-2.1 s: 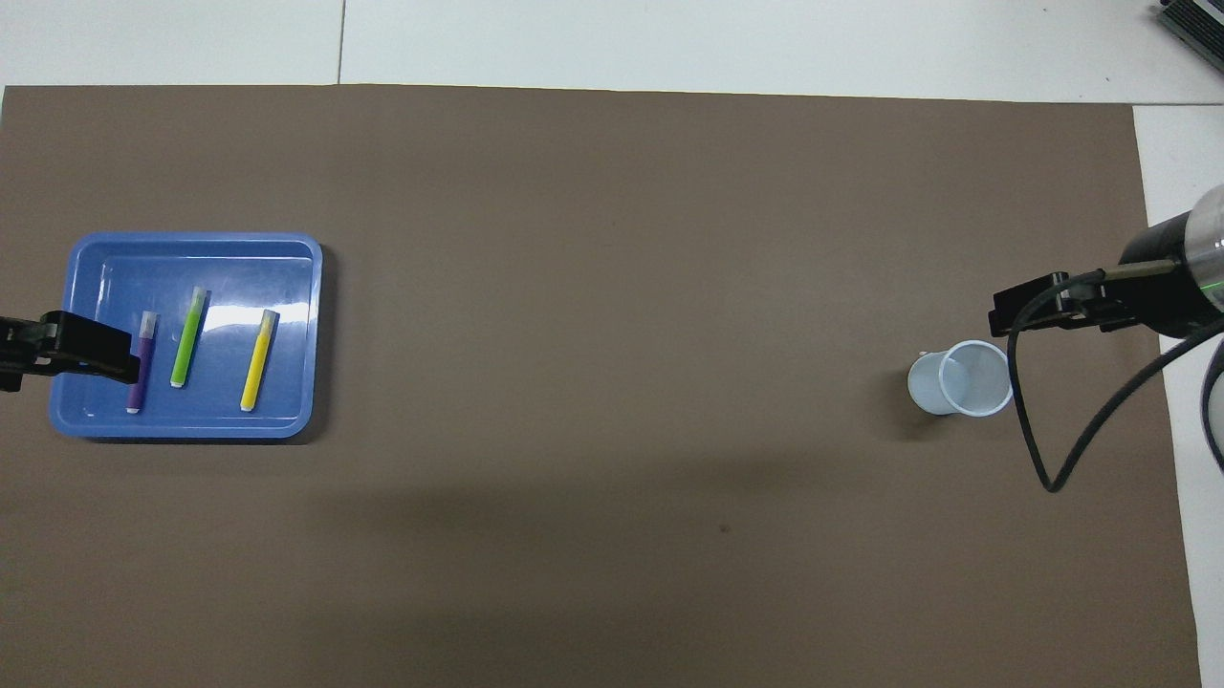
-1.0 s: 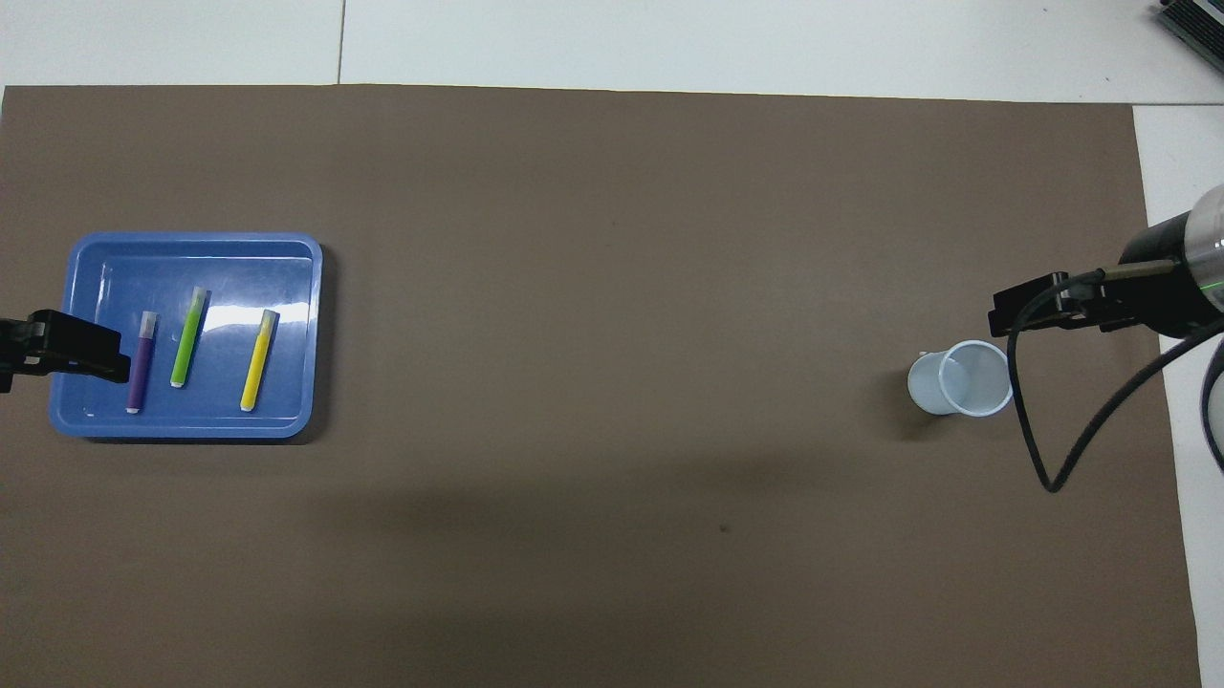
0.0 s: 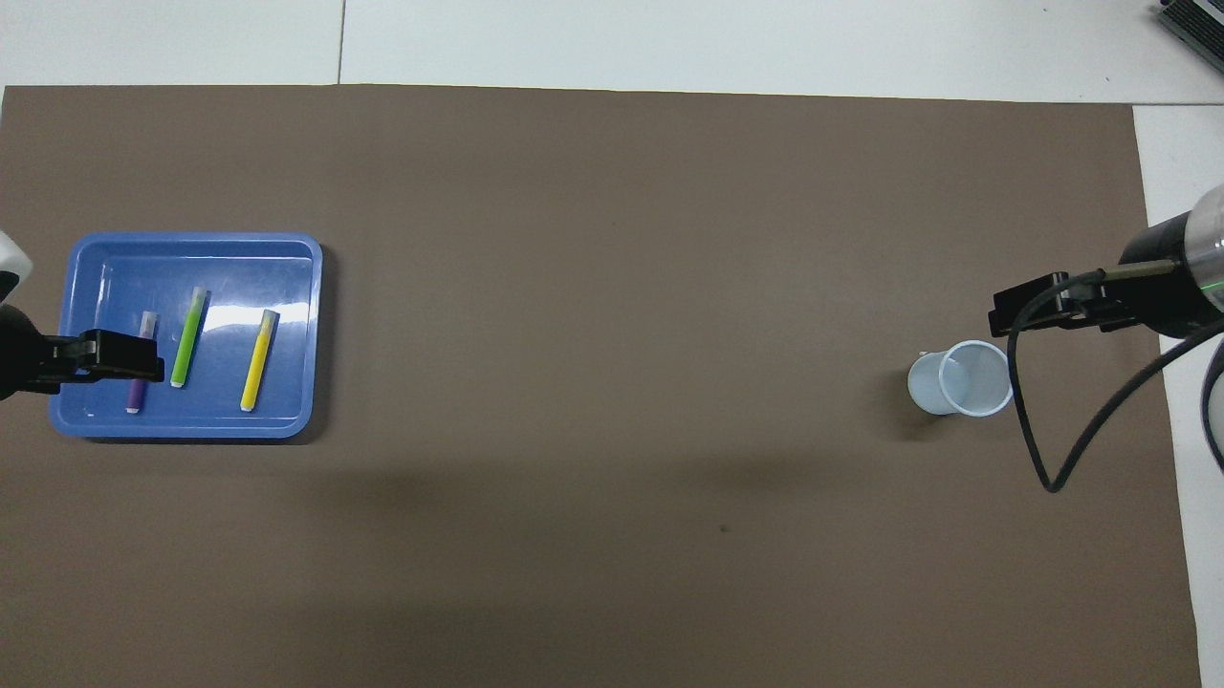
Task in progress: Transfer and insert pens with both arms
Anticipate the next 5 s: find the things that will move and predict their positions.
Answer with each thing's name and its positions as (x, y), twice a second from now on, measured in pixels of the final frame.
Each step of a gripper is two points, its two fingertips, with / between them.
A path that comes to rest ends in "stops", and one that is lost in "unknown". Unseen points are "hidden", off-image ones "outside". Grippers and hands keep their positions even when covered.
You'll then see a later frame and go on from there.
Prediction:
yellow pen: (258, 361) (258, 361) (258, 361) (258, 361) (258, 361) (259, 361) (263, 361) (266, 356) (272, 339) (310, 328) (370, 315)
robot's left gripper: (153, 369)/(54, 381) (187, 377)/(96, 388) (225, 365)/(144, 376) (244, 353)/(169, 363) (261, 345)/(191, 354) (284, 343)/(219, 351) (275, 344)/(248, 347) (270, 345)/(258, 346) (268, 327)/(256, 329) (308, 302)/(296, 308) (368, 293)/(359, 305)

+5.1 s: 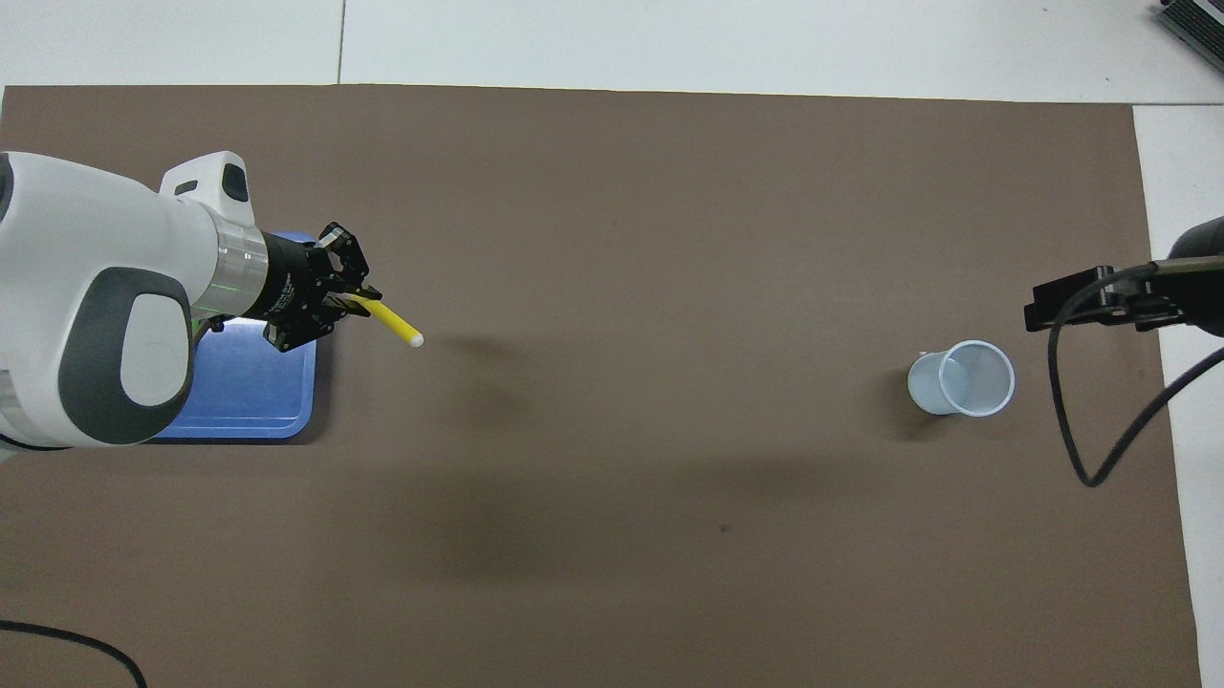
yellow pen: (379, 313) (434, 319) (488, 344) (531, 380) (545, 390) (545, 390) (545, 390) (545, 390) (545, 390) (546, 390) (559, 387)
robot's left gripper: (374, 292)/(367, 305) (431, 300)/(428, 316) (483, 332)/(482, 349) (527, 372)/(529, 388) (531, 376)/(534, 393) (533, 377)/(536, 394) (533, 377)/(536, 394) (535, 379)/(538, 396) (534, 378)/(537, 395) (537, 373)/(542, 402) (536, 365)/(545, 423)
robot's right gripper: (1137, 321)/(1034, 321) (1059, 301)/(965, 295) (908, 276)/(827, 238) (790, 293)/(722, 237) (675, 328)/(612, 266) (618, 405)/(548, 357) (606, 409)/(547, 369) (584, 397)/(560, 381) (575, 394)/(560, 382) stops

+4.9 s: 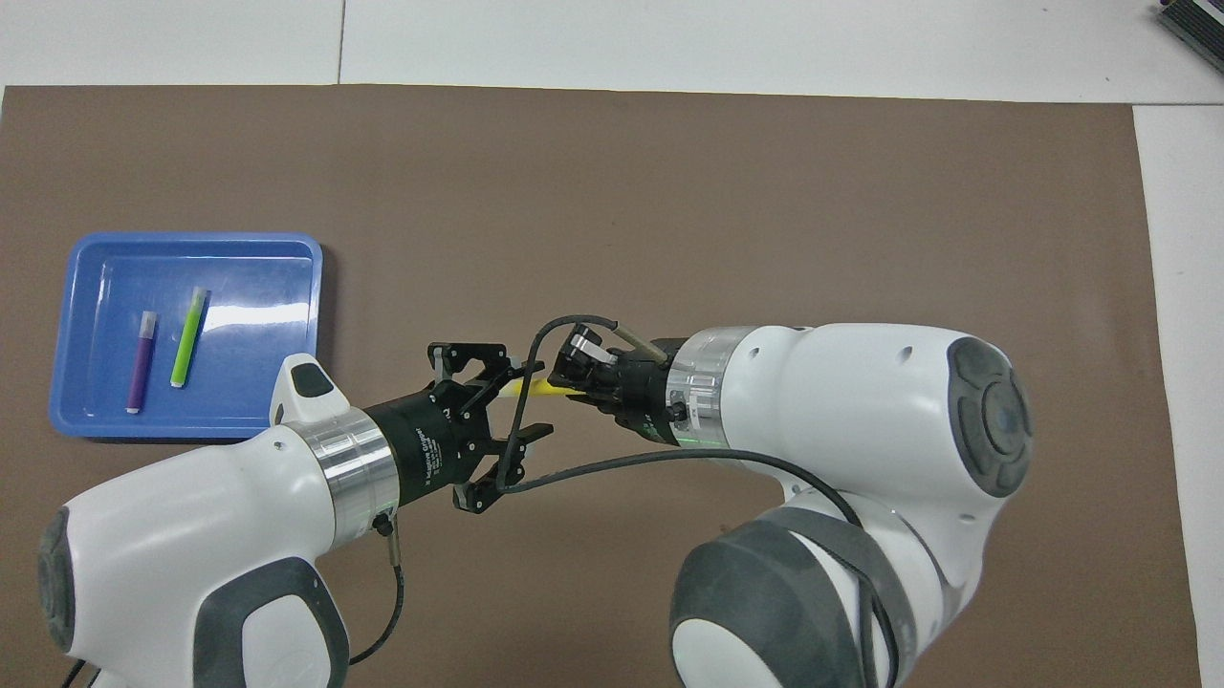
yellow pen: (551, 388) (608, 378) (733, 374) (882, 370) (1021, 363) hidden hidden hidden hidden (962, 380) (958, 382)
robot's left gripper: (536, 363)/(545, 422) (504, 396)/(497, 451) (403, 443)/(370, 480) (257, 453)/(210, 465) (163, 441)/(110, 440) (176, 406)/(128, 402) (185, 365)/(140, 361) (200, 340)/(157, 337) (207, 332)/(165, 329) (199, 329)/(182, 328) (198, 329)/(186, 328)
robot's right gripper: (575, 389)/(560, 378) (635, 374)/(619, 367) (743, 366)/(726, 366) (941, 340)/(923, 348) (1048, 323)/(1031, 335) (1022, 332)/(1006, 342) (996, 353)/(981, 360) (986, 365)/(971, 372) (988, 364)/(968, 373) (995, 361)/(966, 374) (991, 345)/(961, 356)

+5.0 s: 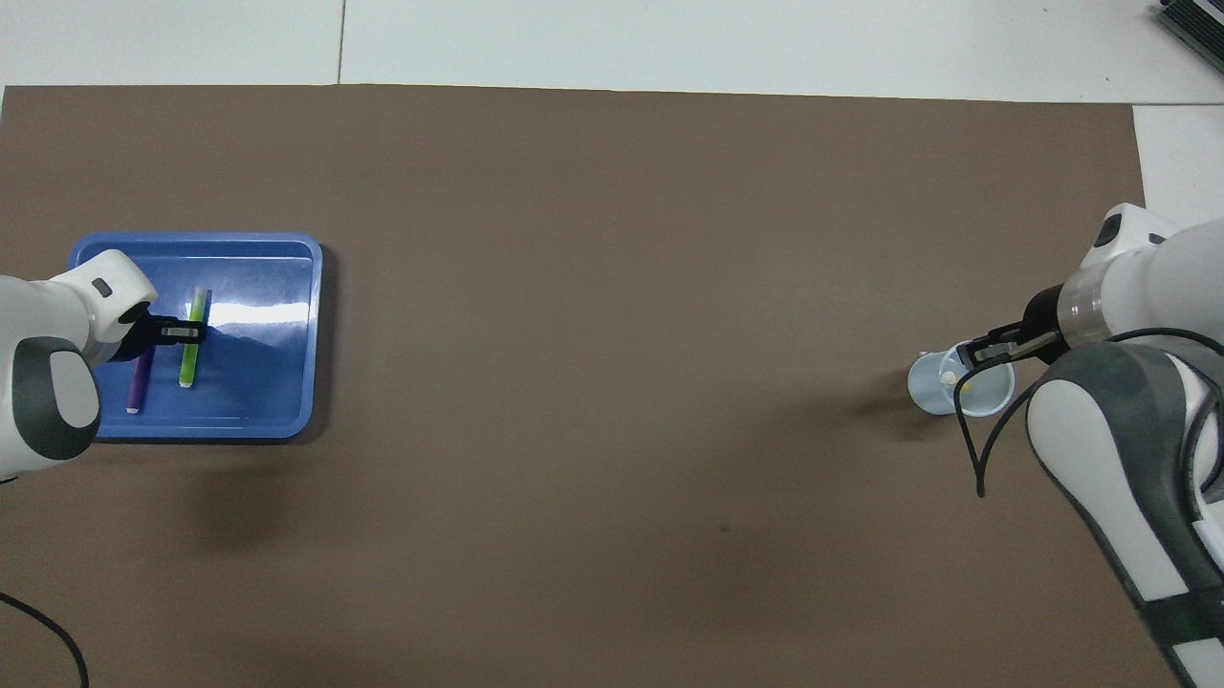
green pen: (193, 338) (191, 329) (224, 327) (287, 316) (349, 318) (411, 340) (497, 378) (518, 394) stops
robot's left gripper: (198, 329)/(186, 328) (198, 319)/(186, 320) (220, 321)/(208, 325) (291, 299)/(283, 309) (346, 292)/(341, 306) (406, 326)/(404, 343) (489, 367)/(489, 384) (510, 381)/(511, 398) stops
robot's right gripper: (991, 345)/(961, 356) (940, 318)/(903, 323) (887, 293)/(822, 280) (783, 313)/(722, 268) (769, 321)/(708, 274) (726, 319)/(674, 258) (633, 321)/(587, 255) (584, 369)/(530, 308) (583, 398)/(524, 340) (565, 403)/(518, 359) (550, 409)/(509, 373)

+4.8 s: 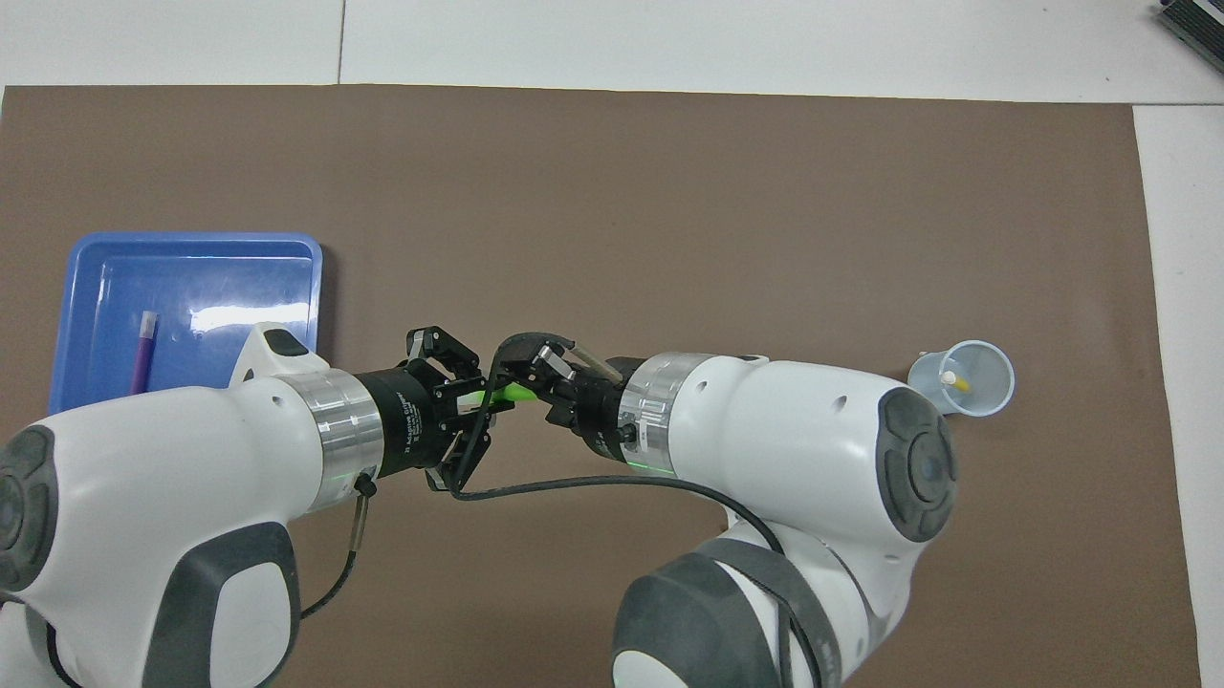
green pen: (509, 396) (509, 396) (509, 395) (531, 393) (657, 384) (782, 389) (930, 380) (970, 363) (965, 366) (959, 371) (955, 375)
robot's left gripper: (503, 382)/(505, 399) (502, 381)/(505, 399) (503, 383)/(506, 400) (498, 362)/(507, 412) (484, 373)/(476, 437) (359, 398)/(329, 442) (235, 417)/(188, 438) (138, 407)/(86, 413) (141, 374)/(93, 376) (153, 354)/(107, 353) (157, 343)/(113, 342)
robot's right gripper: (554, 411)/(508, 370) (543, 403)/(515, 378) (534, 396)/(521, 384) (540, 394)/(527, 382) (666, 373)/(653, 366) (789, 379)/(773, 380) (949, 360)/(933, 368) (984, 315)/(970, 325) (985, 335)/(972, 344) (970, 362)/(957, 369) (1021, 356)/(966, 378)

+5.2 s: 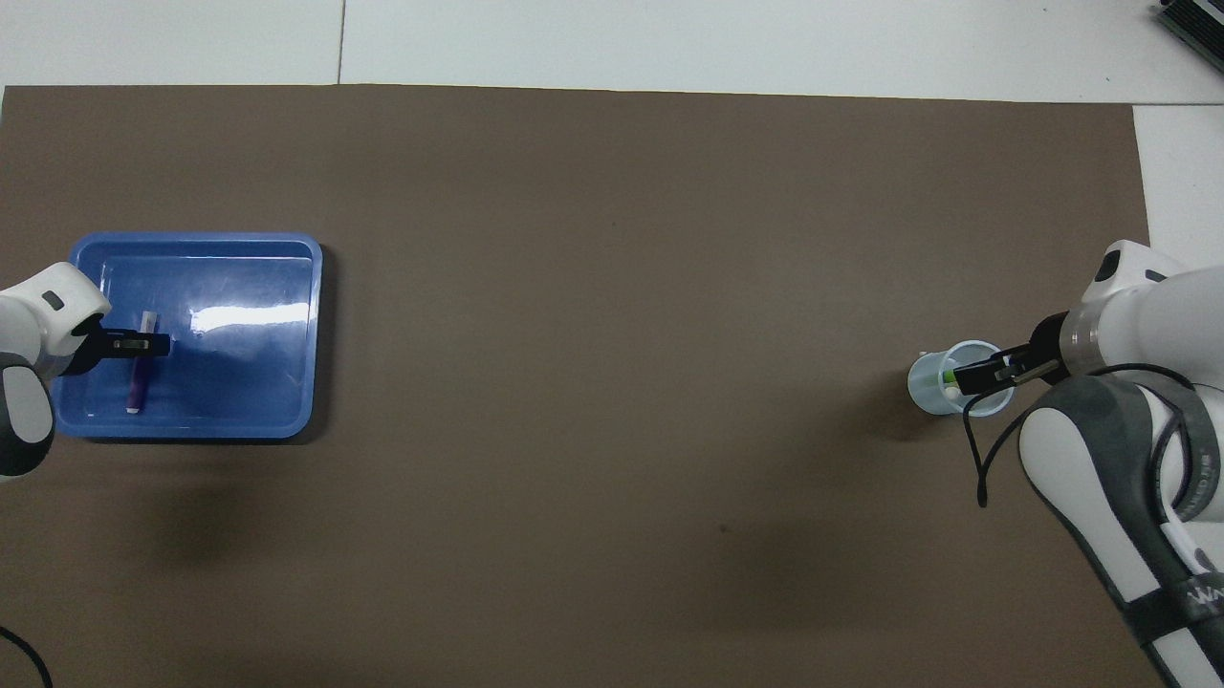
purple pen: (141, 363) (141, 363) (145, 363) (156, 360) (199, 348) (271, 339) (369, 334) (449, 362) (543, 405) stops
robot's left gripper: (161, 342)/(118, 341) (160, 341)/(128, 339) (152, 340)/(140, 339) (165, 335)/(152, 335) (203, 323)/(191, 327) (271, 310)/(262, 320) (360, 314)/(356, 329) (442, 347)/(442, 362) (522, 392)/(524, 407) stops
robot's right gripper: (1029, 350)/(960, 376) (1019, 334)/(950, 360) (968, 339)/(897, 353) (899, 358)/(829, 350) (854, 368)/(788, 345) (818, 365)/(760, 327) (796, 365)/(741, 324) (771, 352)/(721, 306) (666, 357)/(614, 302) (603, 401)/(546, 345) (587, 417)/(527, 364)

